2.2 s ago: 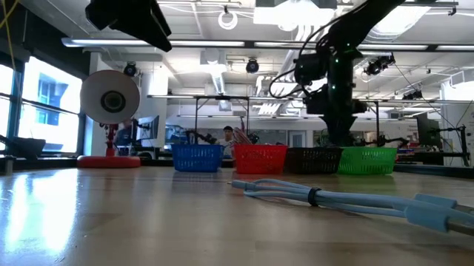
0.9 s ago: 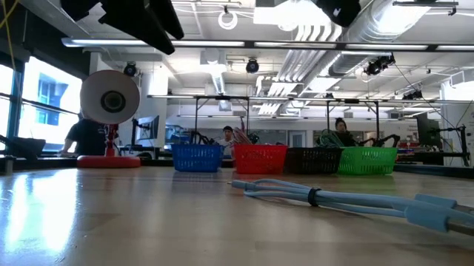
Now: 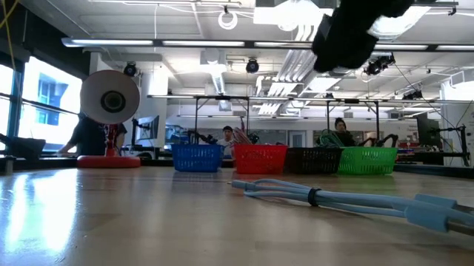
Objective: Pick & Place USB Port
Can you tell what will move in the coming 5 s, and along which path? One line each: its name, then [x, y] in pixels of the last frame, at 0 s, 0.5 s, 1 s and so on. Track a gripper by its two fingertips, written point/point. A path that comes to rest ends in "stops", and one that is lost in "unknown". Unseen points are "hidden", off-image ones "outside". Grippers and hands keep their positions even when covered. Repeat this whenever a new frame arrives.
light blue USB cable bundle: [355, 202] [355, 202] [355, 202] [355, 202] [355, 202] [355, 202] [355, 202] [355, 202] [339, 201] [281, 153] hidden
robot's right gripper: [329, 39]/[316, 66] [333, 126]/[327, 141] [313, 99]/[309, 125] [308, 25]/[299, 54] [341, 143]/[331, 147] [349, 186]/[343, 185] [347, 185]/[341, 185] [347, 198]/[343, 197] [343, 224]/[340, 221] [288, 179]/[288, 179] outside

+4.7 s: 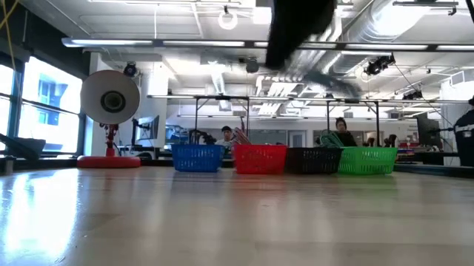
light blue USB cable bundle: [263, 71] hidden hidden hidden hidden hidden hidden [198, 23] [200, 65] [201, 107] [202, 125]
robot's left gripper: outside outside outside outside outside outside outside [211, 10]/[212, 10] [198, 94]/[198, 94] [199, 126]/[200, 126] [200, 132]/[200, 132]
robot's right gripper: [270, 88]/[270, 88] outside outside outside outside outside outside outside outside outside outside

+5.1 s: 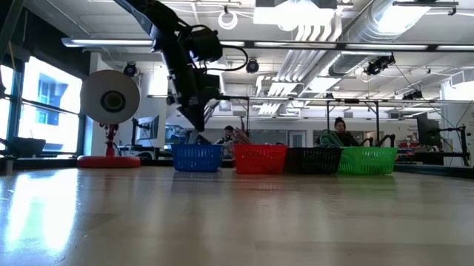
light blue USB cable bundle: [202, 125] [204, 126] [199, 151] [198, 154] stops
robot's left gripper: [200, 132]/[200, 132] [202, 133]/[203, 133] [199, 133]/[204, 132] [193, 47]/[196, 39] outside outside [104, 26]/[104, 26] [109, 49]/[109, 49] [108, 57]/[108, 57] [109, 60]/[109, 60] [109, 61]/[109, 61]
robot's right gripper: outside outside outside outside outside [395, 0]/[395, 0] [384, 37]/[384, 37] [377, 65]/[377, 65] [372, 77]/[372, 77] [365, 82]/[365, 82] [360, 85]/[360, 85]

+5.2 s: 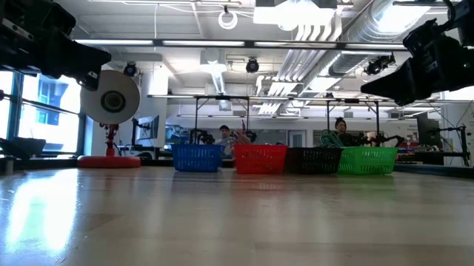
robot's right gripper: [360, 88]/[360, 88] [361, 94]/[361, 94] [364, 83]/[364, 83] [368, 63]/[368, 63] stops

